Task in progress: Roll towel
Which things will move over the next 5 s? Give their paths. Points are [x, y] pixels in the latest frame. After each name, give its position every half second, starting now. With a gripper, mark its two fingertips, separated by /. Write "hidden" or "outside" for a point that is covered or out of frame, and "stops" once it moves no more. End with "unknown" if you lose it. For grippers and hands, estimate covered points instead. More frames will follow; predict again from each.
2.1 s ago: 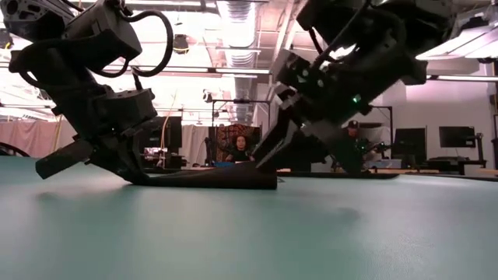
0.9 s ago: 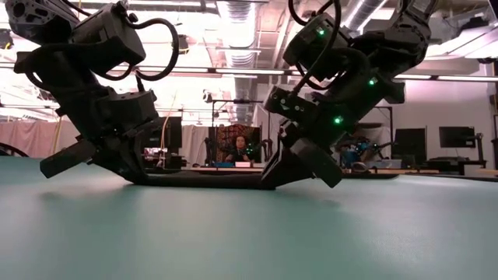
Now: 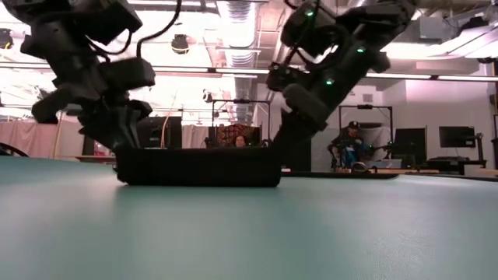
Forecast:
dark towel: [199, 166] [196, 172] [201, 170] [200, 168] [196, 166] [190, 166] [181, 176] [179, 174] [178, 173] [181, 174] [185, 175]
robot's left gripper: [142, 163]/[142, 163] [143, 174]/[143, 174] [153, 168]/[153, 168] [139, 169]/[139, 169] [137, 152]/[137, 152] [148, 158]/[148, 158] [136, 176]/[136, 176] [137, 173]/[135, 175] [147, 130]/[146, 131] [142, 152]/[142, 152] [134, 173]/[134, 173]
robot's right gripper: [269, 159]/[269, 159] [255, 168]/[255, 167] [254, 162]/[254, 162] [256, 166]/[256, 166] [252, 137]/[252, 137] [256, 149]/[256, 149] [249, 182]/[249, 182] stops

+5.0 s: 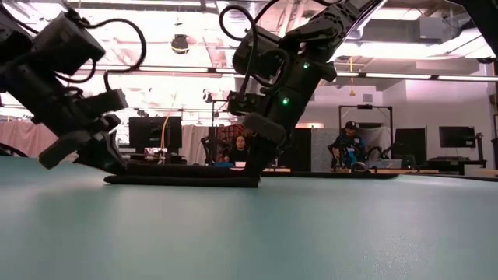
robot's left gripper: [134, 173]/[134, 173] [129, 186]/[129, 186] [127, 188]/[127, 188] [125, 189]/[125, 189] [127, 187]/[126, 188] [128, 187]/[127, 187] [132, 161]/[131, 162] [119, 163]/[109, 170] [134, 164]/[118, 181] [134, 181]/[122, 195] [125, 189]/[125, 189]
robot's right gripper: [249, 185]/[249, 185] [243, 154]/[245, 151] [233, 137]/[234, 134] [236, 154]/[233, 150] [250, 172]/[242, 161] [258, 208]/[252, 195] [259, 216]/[255, 205] [259, 216]/[255, 205] [257, 215]/[253, 204] [257, 214]/[256, 204] [257, 206]/[257, 206]

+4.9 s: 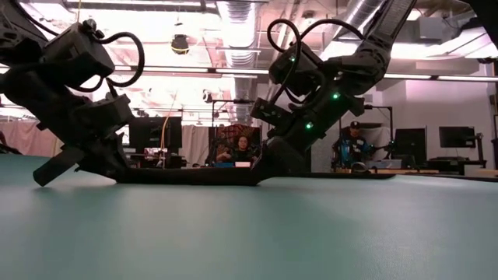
dark towel: [188, 177] [195, 172] [203, 168] [210, 164] [212, 166] [212, 166] [212, 166] [222, 173] [219, 169] [219, 167] [218, 165]
robot's left gripper: [126, 188]/[124, 190] [132, 180]/[132, 180] [142, 170]/[142, 170] [155, 163]/[155, 163] [163, 161]/[163, 161] [165, 162]/[165, 162] [161, 159]/[161, 159] [163, 184]/[163, 184] [164, 174]/[164, 174] [160, 170]/[160, 170] [160, 174]/[160, 174]
robot's right gripper: [257, 210]/[257, 207] [264, 181]/[264, 181] [268, 150]/[269, 151] [263, 153]/[264, 153] [273, 166]/[274, 166] [262, 160]/[263, 161] [273, 163]/[274, 164] [287, 179]/[288, 180] [285, 168]/[286, 169] [277, 157]/[278, 158] [278, 156]/[279, 157]

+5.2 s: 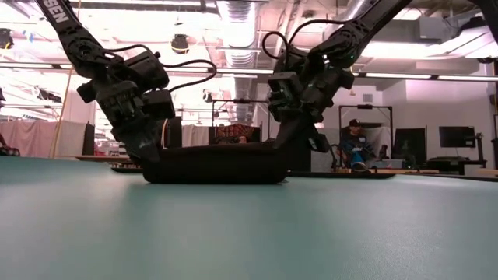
dark towel: [216, 163] [218, 170] [220, 173] [219, 170] [219, 171] [220, 172] [223, 176] [225, 171] [229, 172] [230, 173] [228, 175]
robot's left gripper: [162, 163]/[162, 163] [162, 168]/[162, 168] [161, 191]/[161, 191] [156, 157]/[156, 157] [169, 132]/[169, 132] [177, 158]/[177, 158] [179, 176]/[179, 176] [174, 186]/[174, 186] stops
robot's right gripper: [277, 149]/[278, 150] [286, 179]/[287, 180] [285, 185]/[286, 186] [287, 187]/[288, 188] [286, 187]/[287, 188] [286, 187]/[287, 188] [285, 187]/[286, 188] [271, 166]/[275, 172] [280, 138]/[283, 142] [260, 151]/[260, 151] [267, 177]/[267, 178]

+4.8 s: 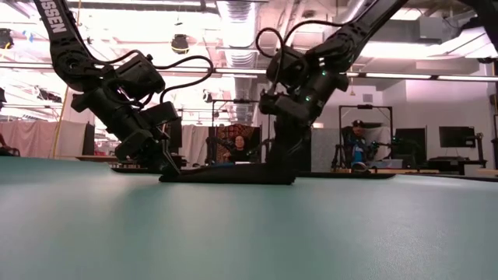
robot's left gripper: [172, 187]/[172, 187] [170, 184]/[170, 184] [191, 136]/[191, 136] [200, 174]/[200, 174] [191, 188]/[191, 188] [190, 190]/[190, 190] [189, 190]/[189, 190] [188, 192]/[188, 192] [187, 194]/[187, 194] [185, 196]/[185, 196] [179, 198]/[179, 198]
robot's right gripper: [264, 161]/[264, 162] [272, 194]/[272, 194] [274, 196]/[274, 197] [273, 196]/[273, 196] [268, 180]/[268, 180] [268, 136]/[266, 136] [275, 167]/[265, 162] [284, 200]/[280, 194] [284, 189]/[284, 188] [283, 158]/[284, 158] [276, 157]/[276, 158]

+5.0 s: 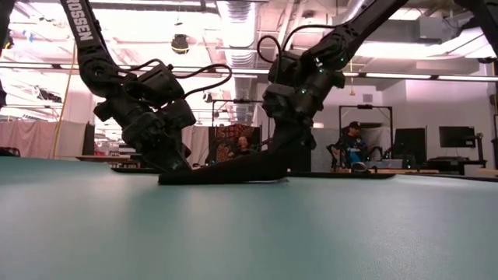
dark towel: [230, 170] [223, 174] [216, 174] [208, 174] [205, 172] [213, 173] [218, 175] [217, 175] [216, 175] [216, 174] [205, 172]
robot's left gripper: [179, 198]/[179, 198] [176, 198]/[176, 198] [171, 197]/[171, 197] [167, 197]/[167, 197] [165, 197]/[165, 197] [174, 151]/[174, 151] [160, 151]/[158, 153] [165, 164]/[154, 177] [165, 174]/[157, 188] [159, 185]/[157, 188] [138, 182]/[138, 182]
robot's right gripper: [276, 157]/[276, 158] [273, 176]/[274, 176] [266, 167]/[267, 167] [254, 165]/[254, 166] [246, 160]/[247, 160] [256, 166]/[256, 167] [257, 167]/[257, 167] [256, 167]/[257, 167] [256, 167]/[256, 168] [255, 167]/[256, 168] [258, 170]/[259, 171]

